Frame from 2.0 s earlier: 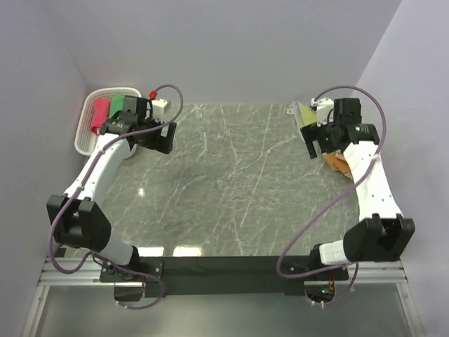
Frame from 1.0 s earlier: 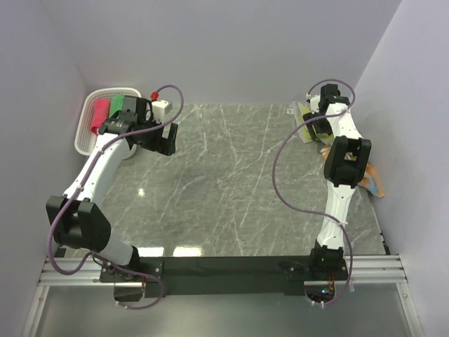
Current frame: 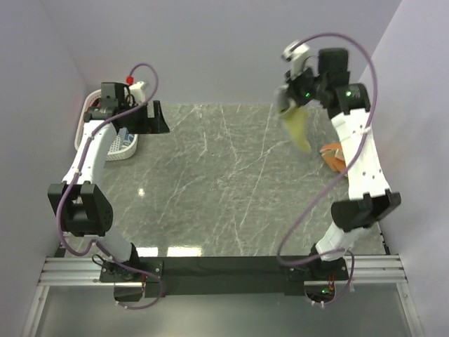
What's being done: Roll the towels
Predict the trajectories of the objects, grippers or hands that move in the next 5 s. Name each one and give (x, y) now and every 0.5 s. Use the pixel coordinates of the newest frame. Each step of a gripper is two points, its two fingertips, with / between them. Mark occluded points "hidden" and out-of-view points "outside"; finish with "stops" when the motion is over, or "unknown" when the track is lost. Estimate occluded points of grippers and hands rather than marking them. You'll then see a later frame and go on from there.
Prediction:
grey and yellow towel: (295, 121) (243, 186) stops
robot's left gripper: (149, 130)/(169, 130) (157, 142)/(173, 145) (197, 162)/(206, 167) (210, 177)/(217, 181) (212, 182)/(218, 185) (210, 183)/(217, 185) (213, 183)/(213, 183) (201, 172)/(201, 172) (203, 176)/(212, 178) (215, 181)/(221, 183) (216, 182)/(216, 182)
robot's right gripper: (288, 94)/(288, 94) (264, 165)/(266, 162) (279, 174)/(284, 172) (263, 192)/(267, 190) (256, 196)/(263, 194) (254, 203)/(263, 199) (257, 202)/(263, 200) (261, 200)/(268, 197) (247, 196)/(255, 192) (250, 198)/(250, 198) (254, 194)/(254, 194)

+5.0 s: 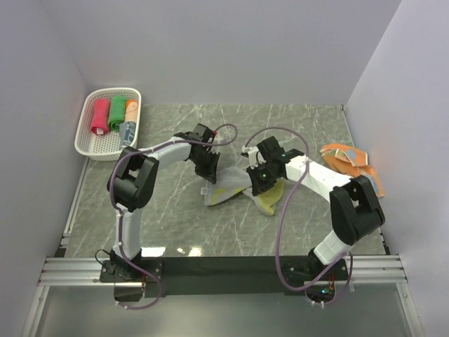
grey and yellow towel: (245, 188) (248, 191) (248, 191) (252, 189) (262, 178) (277, 182) (286, 187) (284, 188) (253, 174) (247, 186) (248, 190)
robot's left gripper: (215, 182)/(215, 182) (217, 179)/(222, 183) (217, 181)/(222, 185) (218, 183)/(218, 183) (203, 178)/(203, 178) (188, 153)/(192, 155) (245, 167)/(255, 171) (254, 179)/(254, 179) (193, 143)/(193, 143) (184, 164)/(184, 164) (183, 164)/(183, 164)
robot's right gripper: (254, 194)/(254, 194) (261, 198)/(261, 198) (263, 198)/(263, 198) (266, 201)/(267, 200) (276, 185)/(276, 185) (288, 168)/(288, 168) (304, 191)/(304, 191) (307, 195)/(307, 195) (302, 181)/(302, 181) (289, 182)/(294, 179) (277, 174)/(287, 170)

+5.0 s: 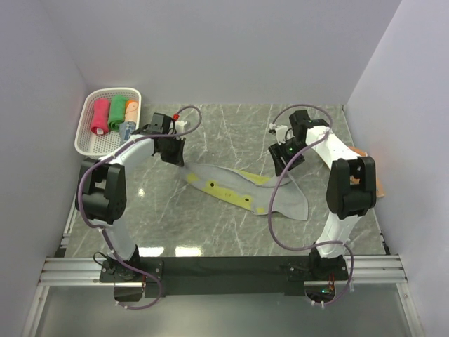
grey and yellow towel: (248, 190) (248, 184) (234, 173) (233, 179) stops
robot's left gripper: (183, 164)/(183, 164) (183, 153)/(183, 153) (165, 148)/(165, 148) (166, 156)/(166, 156) (170, 145)/(178, 146) (174, 168)/(177, 169) (179, 192)/(180, 193) (173, 200)/(174, 200) (171, 200)/(172, 200) (168, 151)/(180, 156) (166, 143)/(173, 145)
robot's right gripper: (277, 175)/(288, 170) (286, 168)/(286, 168) (306, 163)/(306, 163) (303, 156)/(303, 156) (291, 146)/(299, 144) (294, 182)/(295, 181) (292, 193)/(292, 193) (296, 202)/(296, 202) (297, 203)/(297, 202) (288, 155)/(296, 152) (285, 150)/(290, 148)

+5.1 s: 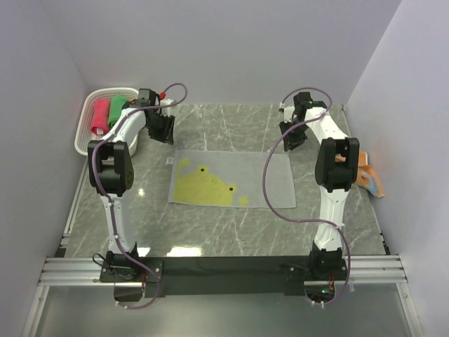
grey and yellow towel: (232, 178) (232, 178) (232, 178) (232, 178) (232, 178) (232, 178) (232, 178) (232, 175) (231, 168) (231, 169) (231, 174)
robot's left gripper: (166, 142)/(173, 143) (167, 141)/(173, 142) (167, 142)/(174, 143) (167, 141)/(174, 143) (170, 147)/(176, 148) (178, 148)/(183, 149) (175, 148)/(180, 150) (176, 150)/(179, 151) (176, 141)/(176, 141) (171, 141)/(171, 141) (169, 173)/(169, 173)
robot's right gripper: (285, 151)/(289, 150) (283, 158)/(289, 156) (281, 152)/(286, 151) (284, 154)/(287, 154) (285, 154)/(285, 154) (284, 154)/(284, 154) (284, 154)/(284, 154) (285, 154)/(285, 154) (285, 142)/(285, 142) (287, 148)/(287, 148) (289, 171)/(289, 171)

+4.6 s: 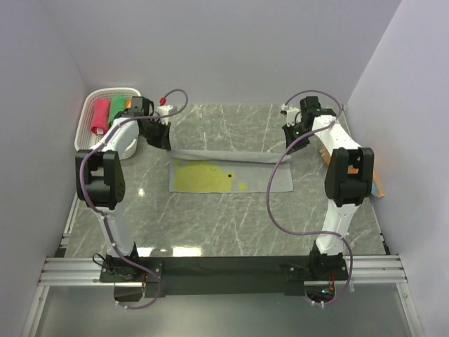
grey and yellow towel: (231, 171) (231, 175) (231, 178) (231, 178) (232, 179) (232, 180) (232, 180) (232, 180) (232, 180) (232, 177) (232, 175)
robot's left gripper: (170, 148)/(170, 148) (170, 176)/(170, 176) (171, 174)/(171, 174) (170, 174)/(170, 174) (171, 178)/(171, 178) (173, 183)/(173, 183) (172, 184)/(173, 185) (170, 177)/(175, 180) (175, 185)/(177, 186) (176, 176)/(183, 179) (175, 171)/(184, 174)
robot's right gripper: (288, 153)/(288, 153) (288, 175)/(288, 175) (289, 171)/(289, 171) (290, 171)/(290, 171) (291, 177)/(291, 177) (291, 178)/(291, 178) (291, 180)/(292, 180) (292, 174)/(295, 173) (290, 185)/(293, 184) (292, 173)/(298, 171) (287, 175)/(291, 175)

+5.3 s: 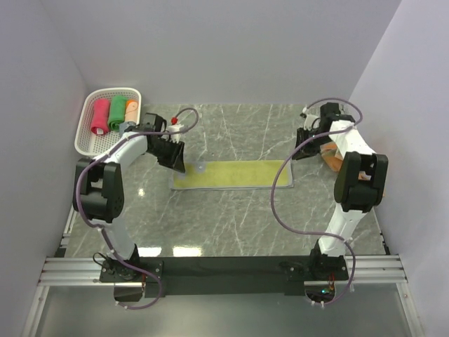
robot's left gripper: (180, 170)/(185, 171) (184, 162)/(186, 162) (179, 166)/(180, 166) (179, 167)/(179, 166) (172, 158)/(180, 157) (169, 158)/(178, 158) (167, 156)/(176, 157) (163, 157)/(179, 157) (161, 157)/(178, 157) (160, 159)/(178, 158) (166, 160)/(182, 160)
robot's right gripper: (292, 159)/(294, 159) (274, 162)/(274, 162) (278, 163)/(278, 163) (286, 164)/(286, 164) (297, 160)/(304, 161) (286, 174)/(292, 174) (289, 176)/(289, 176) (293, 159)/(293, 159) (265, 167)/(265, 167) (262, 169)/(262, 169) (258, 166)/(262, 166)

